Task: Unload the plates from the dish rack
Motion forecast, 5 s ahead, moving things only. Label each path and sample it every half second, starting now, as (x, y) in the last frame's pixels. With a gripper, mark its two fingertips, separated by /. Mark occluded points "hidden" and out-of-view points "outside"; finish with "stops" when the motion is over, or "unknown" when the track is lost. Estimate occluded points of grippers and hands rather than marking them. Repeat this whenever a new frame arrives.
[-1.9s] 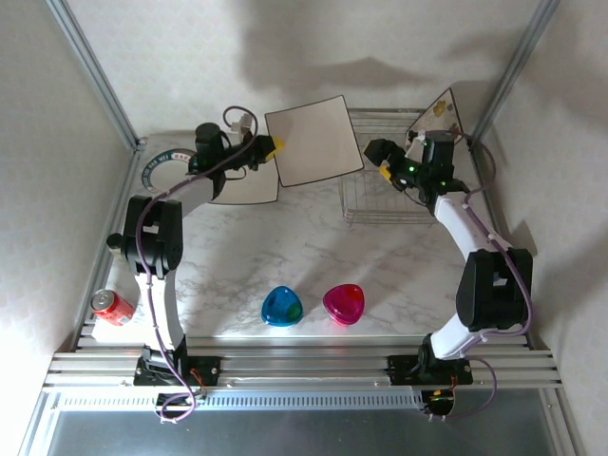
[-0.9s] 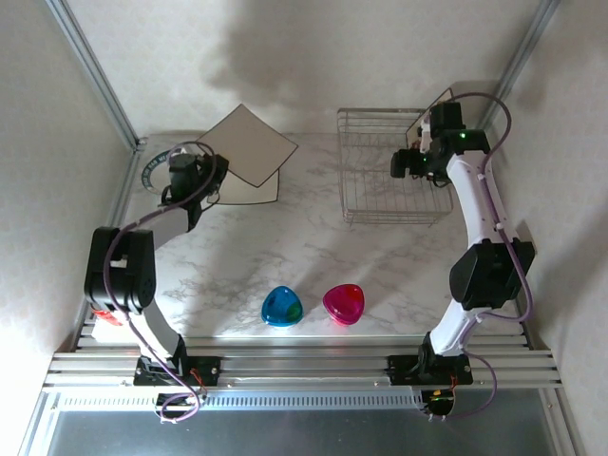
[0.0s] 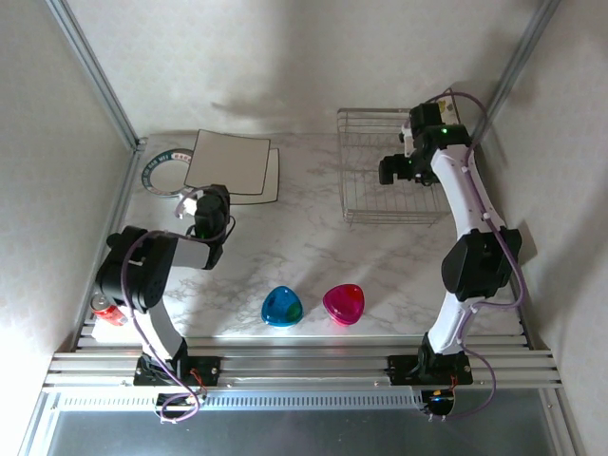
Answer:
white square plate with black rim: (228, 162) (233, 167) (237, 167) (239, 166) (240, 170) (241, 172) stops
robot's left gripper: (219, 185)/(219, 184) (226, 191)/(226, 190) (233, 189)/(233, 188) (233, 189)/(233, 188) (234, 190)/(234, 190) (236, 193)/(236, 193) (236, 196)/(237, 191) (237, 197)/(238, 184) (236, 200)/(239, 185) (238, 201)/(243, 181) (238, 205)/(245, 183)

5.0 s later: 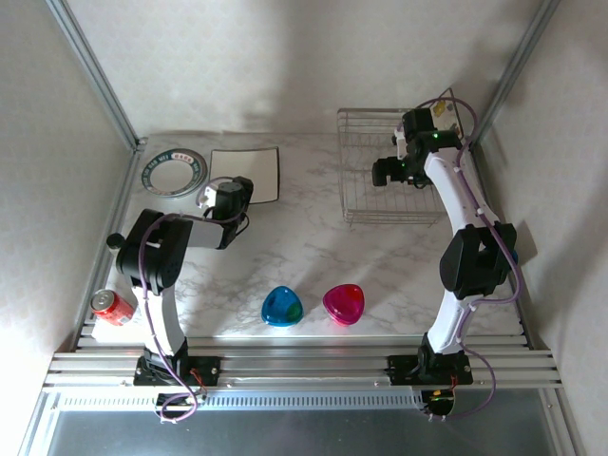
floral square plate: (434, 134) (434, 134) (434, 134) (434, 134) (434, 134) (434, 134) (434, 134) (434, 134) (434, 130) (435, 117) (437, 104)
robot's left gripper: (238, 205)/(245, 183) (236, 208)/(247, 183) (216, 145)/(248, 134) (201, 142)/(235, 143) (204, 159)/(237, 160) (204, 159)/(237, 160) (205, 160)/(237, 162) (205, 160)/(237, 162) (205, 161)/(237, 162) (203, 165)/(235, 166) (205, 179)/(236, 179)
robot's right gripper: (381, 181)/(414, 180) (380, 181)/(414, 180) (398, 140)/(434, 139) (438, 136)/(475, 137) (447, 132)/(481, 134) (445, 127)/(469, 128) (447, 126)/(464, 127) (453, 126)/(458, 126) (451, 124)/(454, 125) (447, 122)/(449, 123) (457, 105)/(459, 105)

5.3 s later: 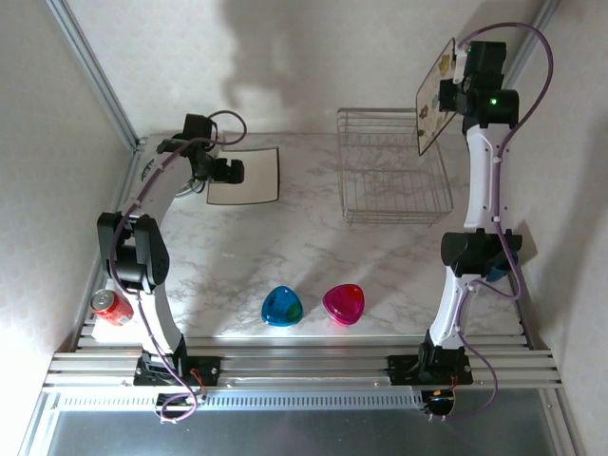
floral square plate: (438, 97) (400, 123) (364, 147) (343, 158) (328, 156) (315, 156) (312, 149) (310, 153) (280, 143) (234, 148) (224, 155)
robot's left gripper: (206, 176)/(238, 176) (207, 178)/(238, 178) (207, 177)/(239, 177) (209, 177)/(240, 176) (259, 152)/(272, 145) (285, 160)/(291, 154) (284, 155)/(285, 155) (281, 158)/(282, 157) (254, 154)/(255, 154) (222, 168)/(222, 167) (221, 178)/(221, 177)
robot's right gripper: (457, 90)/(460, 90) (437, 112)/(440, 112) (396, 146)/(397, 148) (377, 168)/(378, 170) (368, 167)/(369, 168) (350, 162)/(350, 163) (349, 156)/(349, 157) (344, 142)/(348, 156) (370, 133)/(397, 145) (397, 156)/(433, 159) (396, 161)/(432, 163)

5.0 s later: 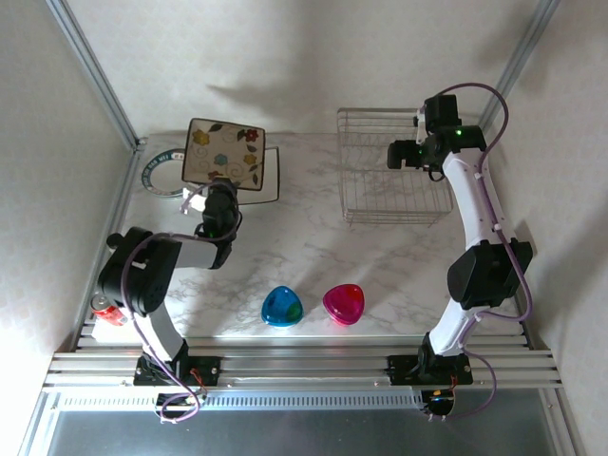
floral square plate: (224, 155) (232, 166) (239, 167) (241, 169) (242, 171) (244, 172) stops
robot's left gripper: (221, 178)/(221, 176) (229, 186)/(229, 184) (237, 187)/(237, 186) (239, 189)/(238, 188) (240, 191)/(240, 190) (239, 191)/(239, 183) (239, 192)/(239, 181) (240, 197)/(240, 174) (241, 200)/(246, 173) (245, 201)/(253, 175) (243, 201)/(252, 174)
robot's right gripper: (396, 161)/(432, 163) (394, 167)/(428, 169) (392, 168)/(426, 170) (391, 167)/(425, 169) (390, 169)/(424, 171) (389, 169)/(423, 171) (388, 167)/(422, 170) (387, 166)/(420, 169) (385, 174)/(418, 177) stops

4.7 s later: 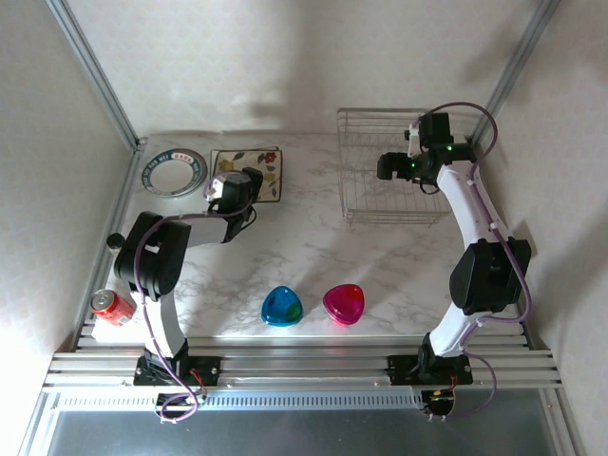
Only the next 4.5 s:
robot's left gripper: (246, 201)/(255, 175) (240, 199)/(250, 172) (238, 204)/(248, 177) (241, 204)/(251, 177) (243, 199)/(253, 172) (239, 201)/(251, 174) (229, 201)/(245, 176) (156, 220)/(190, 205) (148, 227)/(181, 213) (152, 225)/(184, 212)
robot's right gripper: (384, 171)/(417, 175) (383, 170)/(415, 174) (382, 169)/(414, 173) (383, 168)/(415, 172) (383, 168)/(415, 172) (383, 168)/(416, 172) (382, 176)/(414, 179) (387, 228)/(421, 225) (396, 227)/(427, 228) (396, 222)/(428, 224)

